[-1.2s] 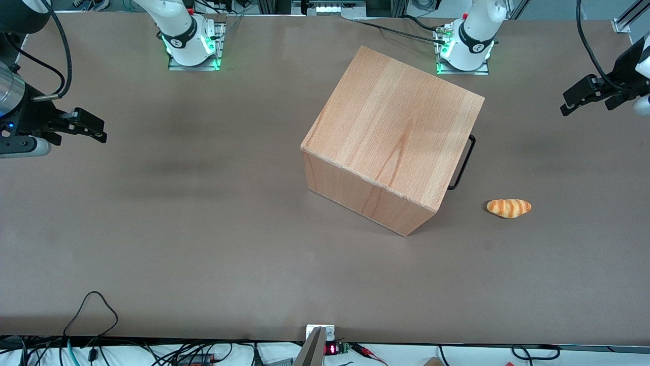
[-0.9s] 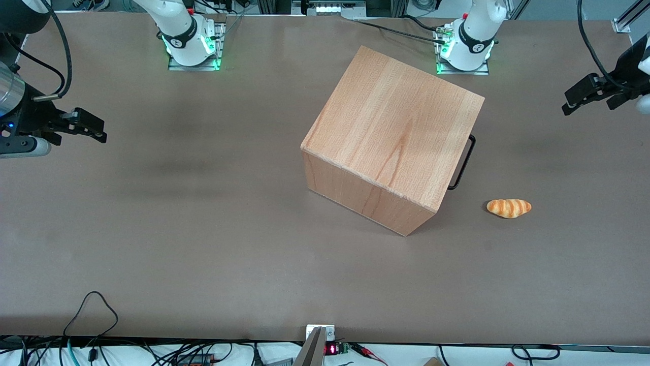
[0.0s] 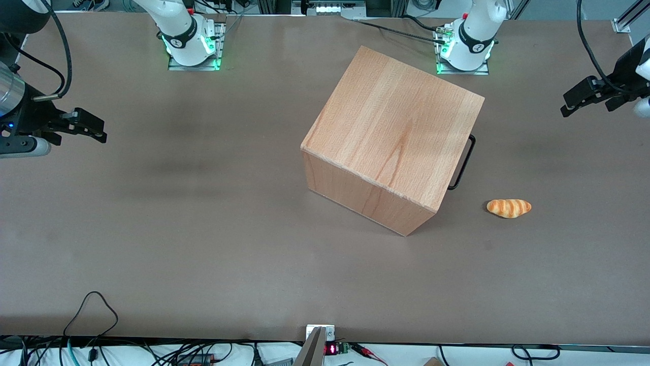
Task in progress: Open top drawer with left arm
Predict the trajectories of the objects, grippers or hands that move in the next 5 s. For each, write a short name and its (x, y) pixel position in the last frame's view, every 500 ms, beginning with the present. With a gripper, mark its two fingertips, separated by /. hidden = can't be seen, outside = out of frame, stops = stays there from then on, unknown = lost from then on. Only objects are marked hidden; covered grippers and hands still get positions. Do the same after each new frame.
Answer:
gripper: (565, 113)/(606, 107) (561, 118)/(601, 113) (555, 132)/(594, 127) (540, 134)/(578, 131) (522, 135)/(558, 140) (499, 154)/(533, 162) (485, 162)/(516, 173) (468, 160)/(496, 174) (463, 164)/(489, 180) (461, 169)/(487, 185) (463, 175)/(490, 190)

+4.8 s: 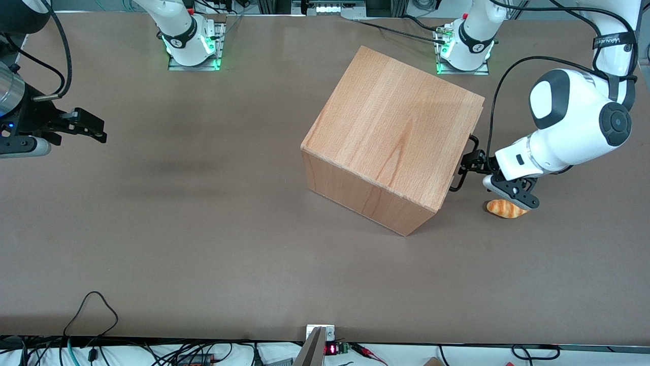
wooden top drawer with black handle: (407, 146) (425, 154) (451, 166) (480, 179) (498, 187) (503, 189) stops
gripper: (462, 172)/(489, 187) (470, 178)/(497, 193) (506, 192)/(534, 202) (538, 203)/(570, 212) (558, 205)/(591, 213) (568, 204)/(602, 213) (582, 190)/(618, 200) (590, 146)/(630, 149) (591, 124)/(629, 122) (585, 113)/(624, 107) (585, 107)/(625, 99)

